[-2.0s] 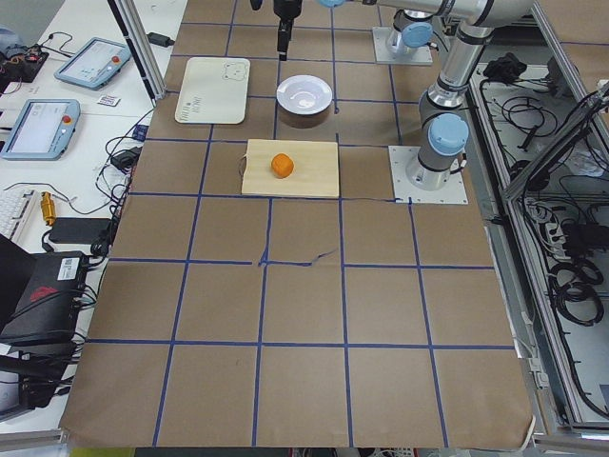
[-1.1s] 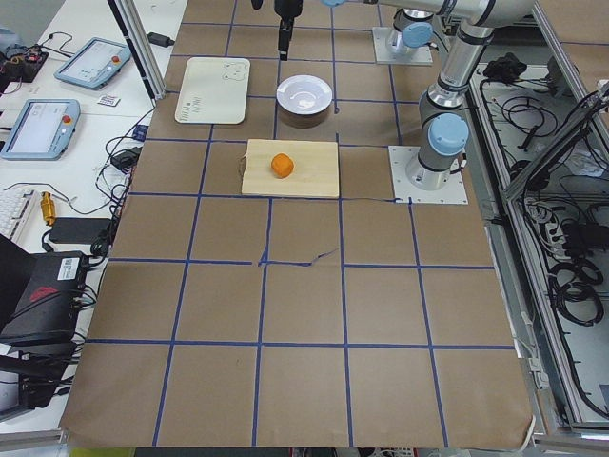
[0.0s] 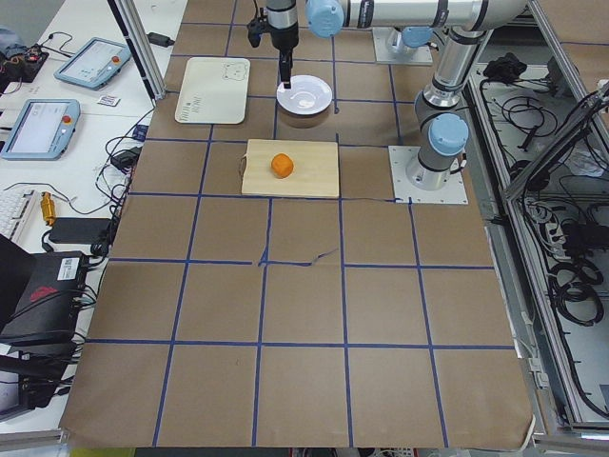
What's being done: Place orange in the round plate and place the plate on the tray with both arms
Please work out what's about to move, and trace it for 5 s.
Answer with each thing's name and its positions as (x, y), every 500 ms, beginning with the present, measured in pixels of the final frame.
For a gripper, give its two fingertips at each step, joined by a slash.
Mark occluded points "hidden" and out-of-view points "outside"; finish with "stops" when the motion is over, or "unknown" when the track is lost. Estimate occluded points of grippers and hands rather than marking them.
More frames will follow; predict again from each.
orange: (283, 166) (283, 166) (283, 166) (283, 165) (283, 145) (283, 124) (295, 106) (307, 93) stops
robot's left gripper: (289, 90)/(291, 71) (292, 141)/(295, 122) (283, 167)/(294, 150) (281, 176)/(294, 160) (280, 175)/(290, 162) (279, 143)/(288, 130) (300, 109)/(306, 96) (310, 103)/(315, 91) (297, 99)/(302, 81) (279, 83)/(282, 64) (280, 62)/(283, 42)
robot's right gripper: outside outside outside outside outside outside outside outside outside outside (275, 22)/(276, 16)

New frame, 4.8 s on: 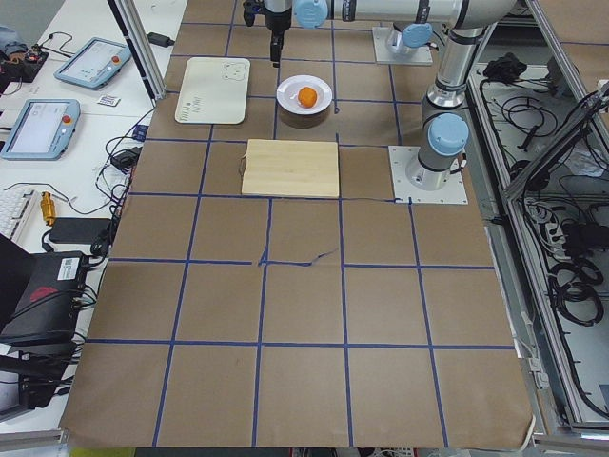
orange: (307, 97) (307, 97) (307, 97) (307, 97) (307, 97) (307, 97) (306, 97) (302, 97) (276, 85) (248, 68) (226, 68)
white round plate: (304, 95) (304, 95) (304, 95) (304, 95) (304, 95) (304, 95) (302, 95) (299, 95) (280, 85) (256, 70) (231, 71)
robot's left gripper: (278, 70)/(281, 51) (282, 61)/(285, 43) (284, 68)/(285, 51) (287, 70)/(288, 52) (288, 69)/(289, 51) (291, 70)/(291, 52) stops
robot's right gripper: (281, 5)/outside (275, 42)/(276, 39) (286, 64)/(286, 62) (289, 76)/(289, 73) (293, 84)/(294, 83) (297, 89)/(297, 88) (297, 91)/(296, 90) (295, 92)/(295, 92) (284, 86)/(284, 86) (255, 67)/(255, 67) (225, 62)/(225, 62)

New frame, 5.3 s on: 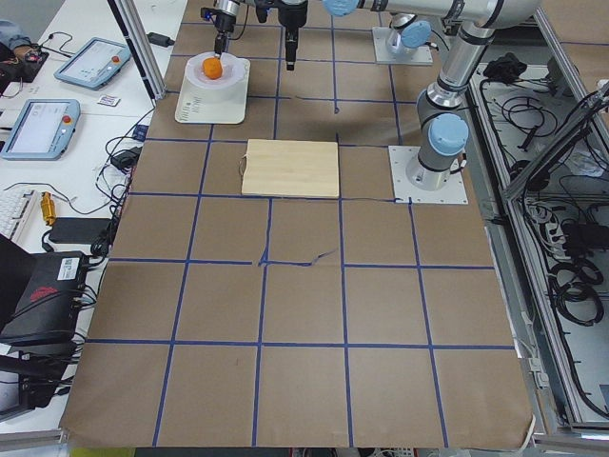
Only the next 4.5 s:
orange: (212, 68) (213, 75) (214, 82) stops
white round plate: (215, 71) (216, 78) (216, 84) stops
robot's right gripper: (217, 68)/(217, 68) (216, 76)/(216, 76) (218, 82)/(218, 82) (217, 80)/(218, 80) (218, 55)/(223, 52) (244, 23)/(249, 15) (265, 0)/outside outside outside outside

